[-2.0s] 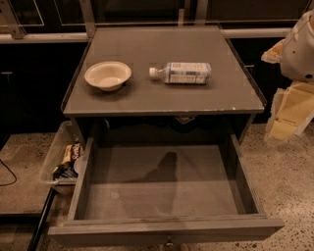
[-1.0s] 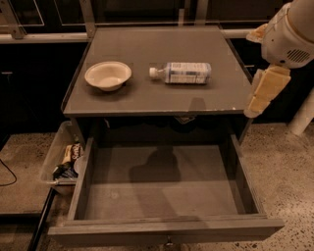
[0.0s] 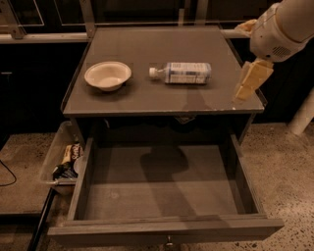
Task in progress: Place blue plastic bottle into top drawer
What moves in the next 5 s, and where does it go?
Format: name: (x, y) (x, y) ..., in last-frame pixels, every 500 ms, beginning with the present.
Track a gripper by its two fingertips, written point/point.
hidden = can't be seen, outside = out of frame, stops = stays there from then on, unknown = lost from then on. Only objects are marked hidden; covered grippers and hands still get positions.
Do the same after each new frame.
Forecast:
robot gripper: (235, 29)/(237, 101) (227, 33)/(229, 96) (219, 36)/(220, 91) (211, 38)/(212, 88) (205, 38)/(206, 88) (201, 41)/(201, 89) (196, 48)/(197, 93) (192, 56)/(194, 94) (189, 63)/(189, 88) (189, 64)/(189, 85) (189, 63)/(188, 82)

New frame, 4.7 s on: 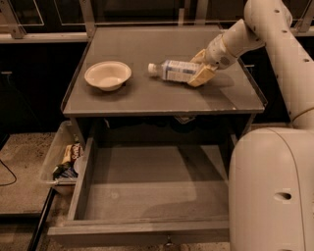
blue plastic bottle: (180, 72) (181, 70) (186, 71) (194, 72) (197, 84) (197, 91) (203, 112) (203, 134) (200, 144) (197, 154) (192, 163)
robot gripper: (189, 64)/(189, 84) (191, 63)/(191, 83) (197, 63)/(197, 85) (207, 64)/(207, 89) (210, 75)/(210, 101) (209, 82)/(209, 109) (216, 101)/(215, 131) (216, 123)/(215, 153) (212, 134)/(211, 163) (208, 145)/(207, 172) (203, 154)/(201, 179)

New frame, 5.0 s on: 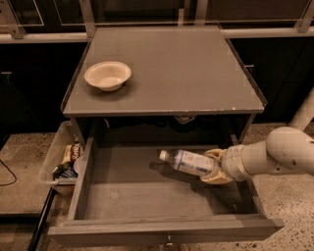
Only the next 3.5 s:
blue plastic bottle: (192, 163) (189, 166) (188, 168) (188, 171) (187, 175) stops
robot gripper: (203, 154)/(201, 179) (200, 157)/(198, 182) (199, 158)/(197, 182) (198, 157)/(199, 190) (201, 150)/(203, 201) (210, 138)/(214, 196) (219, 125)/(226, 191) (226, 108)/(238, 179)

